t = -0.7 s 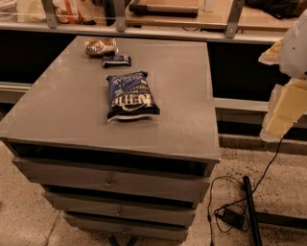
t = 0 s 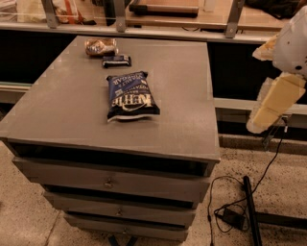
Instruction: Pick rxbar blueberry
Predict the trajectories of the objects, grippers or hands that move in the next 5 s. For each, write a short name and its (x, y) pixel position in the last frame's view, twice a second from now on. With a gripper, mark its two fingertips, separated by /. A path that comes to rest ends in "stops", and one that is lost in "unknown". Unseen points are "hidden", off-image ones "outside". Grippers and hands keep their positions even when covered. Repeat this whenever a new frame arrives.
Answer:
robot gripper with yellow fingers: (252, 129)/(254, 54) (225, 107)/(237, 44) (202, 87)/(219, 35) (179, 72)/(199, 30) (155, 66)/(177, 31) (153, 67)/(175, 33) (150, 68)/(173, 36) (137, 61)/(164, 34) (126, 58)/(153, 34) (117, 60)/(142, 36) (112, 64)/(136, 40)

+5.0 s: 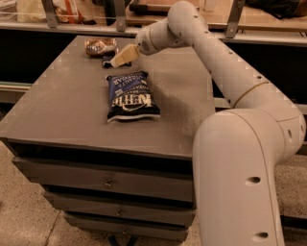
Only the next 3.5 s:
dark blue rxbar blueberry bar: (117, 61) (117, 61) (117, 61) (116, 61) (115, 62) (116, 59) (118, 56) (119, 53)
robot gripper with yellow fingers: (112, 64)/(136, 40) (110, 66)/(133, 42) (109, 68)/(130, 44) (110, 68)/(126, 49) (113, 65)/(118, 58) (114, 62)/(119, 54) (116, 58)/(120, 51) (117, 55)/(121, 49)

